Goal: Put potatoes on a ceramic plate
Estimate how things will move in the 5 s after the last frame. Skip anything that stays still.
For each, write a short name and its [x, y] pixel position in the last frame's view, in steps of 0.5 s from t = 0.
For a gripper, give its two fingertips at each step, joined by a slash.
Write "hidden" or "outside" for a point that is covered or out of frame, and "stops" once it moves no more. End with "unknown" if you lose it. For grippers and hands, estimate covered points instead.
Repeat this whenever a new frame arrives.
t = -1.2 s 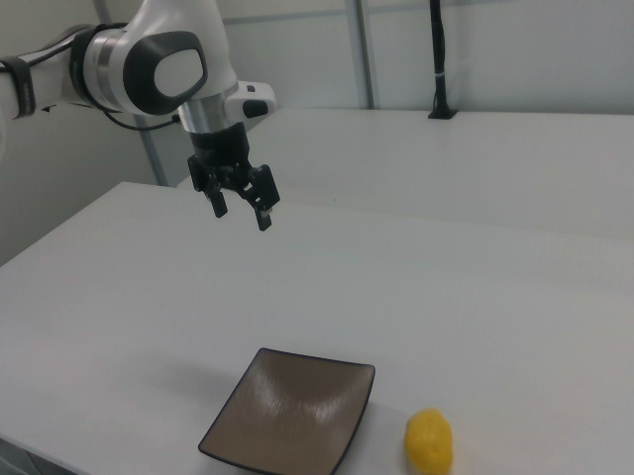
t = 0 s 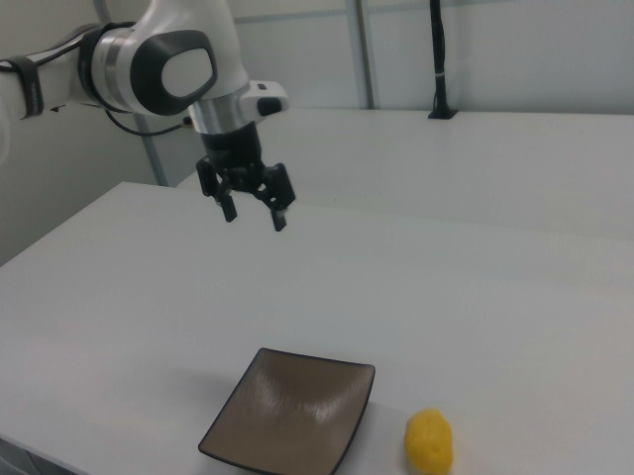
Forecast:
yellow potato: [429, 442] [429, 442] [429, 442] [429, 442] [429, 442] [430, 442] [431, 442] [433, 440] [429, 424] [397, 399] [365, 375]
gripper: [281, 229]/[235, 221] [342, 241]/[285, 241] [403, 289]/[336, 296] [441, 349]/[375, 361] [470, 390]/[406, 404] [468, 417]/[404, 428] [466, 427]/[405, 439] [456, 436]/[412, 445] [455, 421]/[410, 427] [432, 395]/[389, 391] [387, 363]/[346, 355]

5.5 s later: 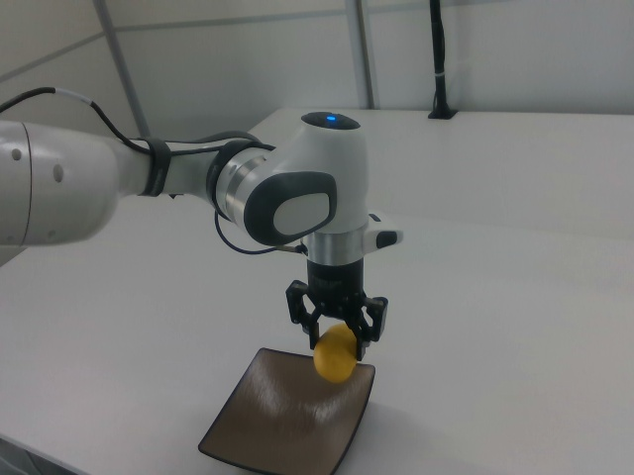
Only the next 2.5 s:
yellow potato: [336, 353] [327, 379] [317, 404] [311, 414] [306, 417] [288, 413]
gripper: [359, 357]/[318, 348] [366, 356]/[311, 344] [363, 358]/[308, 345] [356, 324]/[305, 306] [314, 262]/[269, 247] [253, 224]/[208, 217]

